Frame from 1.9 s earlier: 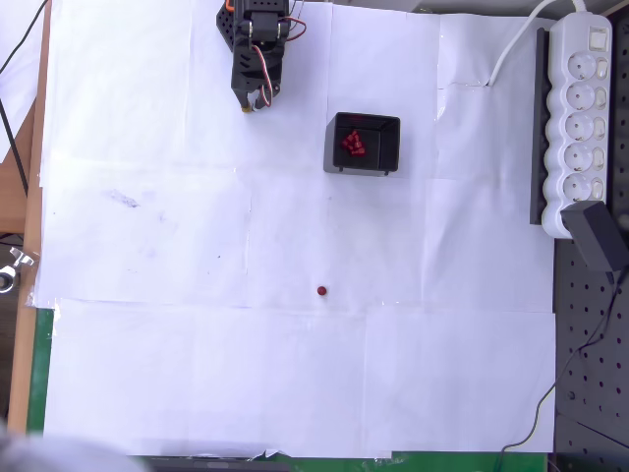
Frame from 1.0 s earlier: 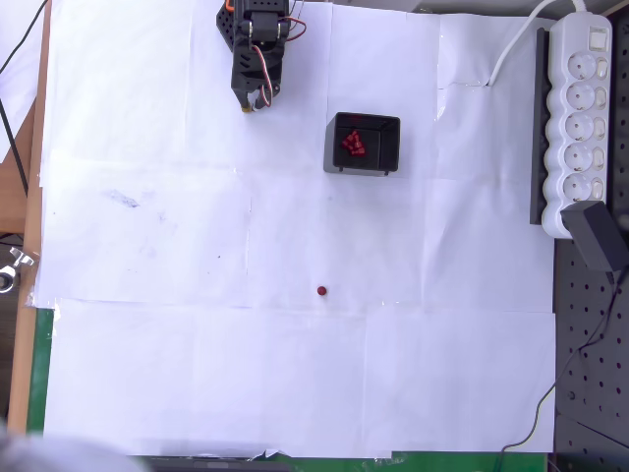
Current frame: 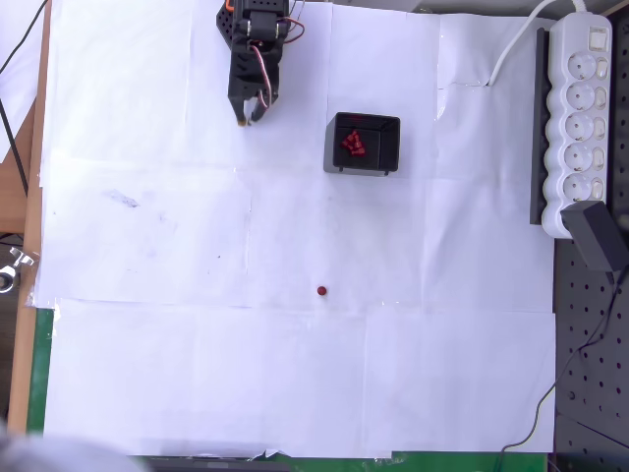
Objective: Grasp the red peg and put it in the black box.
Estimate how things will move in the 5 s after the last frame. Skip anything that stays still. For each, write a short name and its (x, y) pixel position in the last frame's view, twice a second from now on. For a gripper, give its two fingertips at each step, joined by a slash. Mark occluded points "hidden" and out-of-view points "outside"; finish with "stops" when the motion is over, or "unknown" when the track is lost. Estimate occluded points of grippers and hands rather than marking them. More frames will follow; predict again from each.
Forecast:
black robot gripper: (243, 124)/(250, 123) (237, 144)/(244, 143) (237, 182)/(245, 181) (244, 227)/(252, 226) (266, 251)/(274, 250) (279, 252)/(286, 251) (283, 243)/(290, 241) (283, 247)/(309, 243) (286, 262)/(317, 256) (293, 276)/(325, 269) (306, 281)/(338, 273)

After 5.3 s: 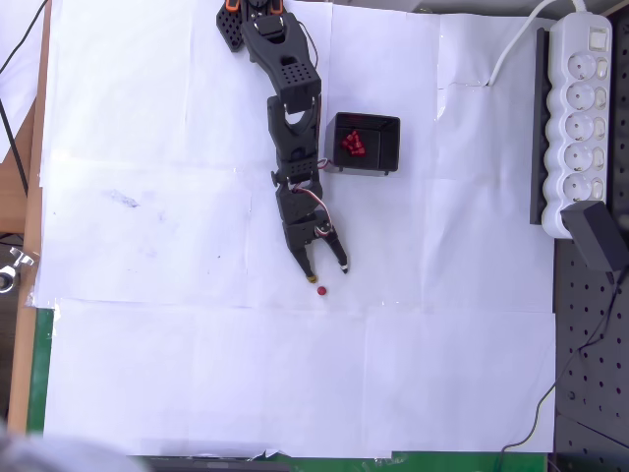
red peg: (321, 291) (321, 291) (321, 291) (321, 291) (320, 291) (314, 293) (313, 292) (306, 250) (330, 177) (355, 135) (370, 140)
black robot gripper: (313, 280)/(345, 271) (311, 286)/(343, 276) (309, 290)/(342, 281) (309, 294)/(343, 284) (308, 296)/(339, 288) (308, 296)/(321, 292) (306, 294)/(319, 291) (298, 253)/(313, 249) (322, 180)/(338, 175) (346, 138)/(363, 133) (361, 142)/(380, 137)

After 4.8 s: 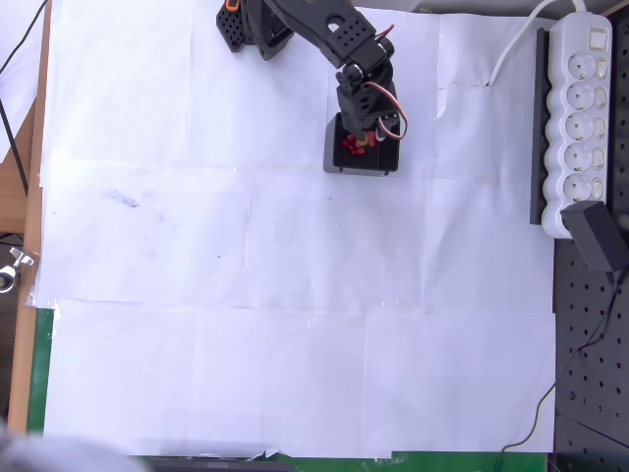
red peg: (371, 139) (369, 143) (350, 145) stops
black robot gripper: (362, 142)/(378, 137) (361, 143)/(382, 138) (356, 138)/(389, 127) (330, 134)/(369, 118) (281, 152)/(328, 144) (244, 147)/(287, 147) (239, 139)/(247, 138) (242, 109)/(250, 108) stops

